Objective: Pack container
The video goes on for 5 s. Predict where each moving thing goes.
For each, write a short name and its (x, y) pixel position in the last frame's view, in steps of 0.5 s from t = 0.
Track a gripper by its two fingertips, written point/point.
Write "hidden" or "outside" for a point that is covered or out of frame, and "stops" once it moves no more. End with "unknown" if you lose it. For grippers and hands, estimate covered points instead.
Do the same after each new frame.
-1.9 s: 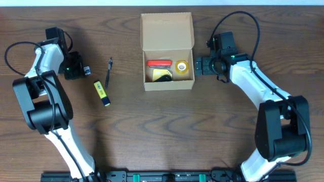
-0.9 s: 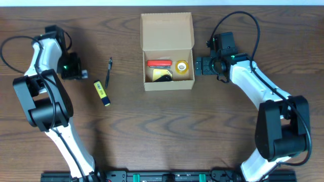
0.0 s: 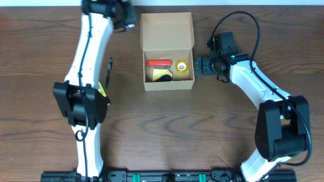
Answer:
small blue and white staple box: (129, 25) (153, 41) (178, 58) (181, 60) stops
robot's left gripper: (125, 19)/(130, 17) (163, 38)/(167, 42) (180, 52)/(181, 56) (184, 53)/(185, 57) (184, 52)/(185, 61) (176, 37)/(179, 52) (100, 31)/(119, 41) (106, 51)/(122, 53) (103, 56)/(115, 59) (105, 67)/(117, 70) (107, 64)/(118, 68)

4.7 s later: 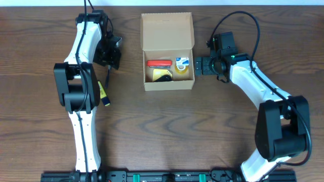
black pen: (108, 73) (108, 73) (109, 73) (107, 59) (105, 45) (147, 41) (160, 56) (164, 64) (165, 69) (167, 72) (170, 73)
robot's left gripper: (106, 64)/(117, 68) (107, 63)/(118, 67) (109, 66)/(113, 67) (110, 68)/(111, 68) (102, 37)/(102, 37) (154, 34)/(154, 35) (169, 56)/(169, 56) (171, 62)/(171, 63) (172, 68)/(172, 69) (173, 70)/(173, 70) (173, 68)/(173, 75)

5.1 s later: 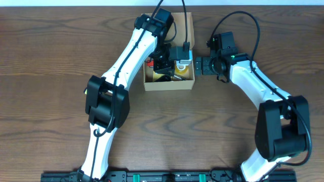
yellow highlighter with dark cap: (98, 95) hidden (98, 95) (98, 95) (98, 95) (98, 95) (98, 95) (98, 95) (98, 96) (97, 99) (93, 90)
robot's left gripper: (173, 68)/(173, 75) (166, 40)/(169, 50) (101, 32)/(114, 35) (92, 56)/(104, 49) (100, 80)/(110, 73) (89, 99)/(101, 87) (89, 98)/(98, 84) (97, 98)/(104, 86) (99, 103)/(103, 93) (100, 105)/(102, 100) (97, 96)/(100, 92)

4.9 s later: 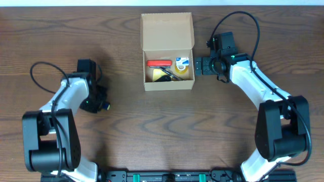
yellow highlighter with dark cap: (96, 102) (107, 73) (137, 58) (163, 47) (166, 62) (167, 69) (166, 71) stops
robot's left gripper: (100, 106)/(102, 103) (96, 38)/(100, 36) (132, 14)/(137, 16) (156, 52)/(158, 56) (162, 61)/(162, 66) (164, 66)/(163, 70) (162, 67)/(161, 71) (162, 65)/(161, 73) (160, 48)/(160, 48) (150, 13)/(150, 14) (73, 11)/(73, 11)

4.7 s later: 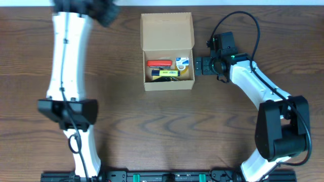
cardboard box with hinged lid: (168, 52) (167, 52) (167, 52) (167, 52) (164, 52) (164, 52) (164, 52) (164, 52) (164, 55) (164, 59) (164, 66)
robot's left gripper: (107, 9)/(108, 10) (78, 21)/(78, 21) (97, 29)/(98, 29) (110, 29)/(110, 29) (129, 40)/(130, 40) (132, 33)/(133, 33) (140, 38)/(141, 38) (146, 39)/(146, 39) (143, 27)/(143, 27) (139, 32)/(139, 32) (137, 33)/(137, 33)
robot's right gripper: (197, 66)/(219, 65) (197, 66)/(219, 65) (197, 66)/(219, 65) (193, 59)/(214, 60) (208, 53)/(208, 53) (208, 40)/(208, 40) (189, 28)/(189, 28) (181, 30)/(181, 30) (182, 23)/(182, 23) (178, 32)/(178, 32) (182, 34)/(182, 34)

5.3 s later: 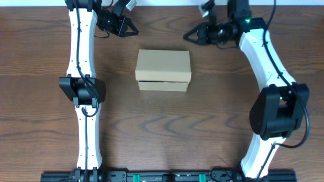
robot's left gripper: (137, 33)/(137, 33) (117, 22)/(118, 22) (97, 4)/(97, 4) outside (81, 9)/(81, 9) (88, 61)/(89, 61) (115, 137)/(115, 138) (119, 138)/(136, 160) (105, 138)/(126, 156) (88, 114)/(116, 125) (88, 114)/(112, 113)
robot's right gripper: (184, 38)/(184, 38) (174, 73)/(174, 73) (175, 68)/(175, 68) (160, 74)/(160, 74) (160, 76)/(160, 76) (173, 73)/(173, 73) (196, 133)/(196, 133) (191, 149)/(213, 138) stops

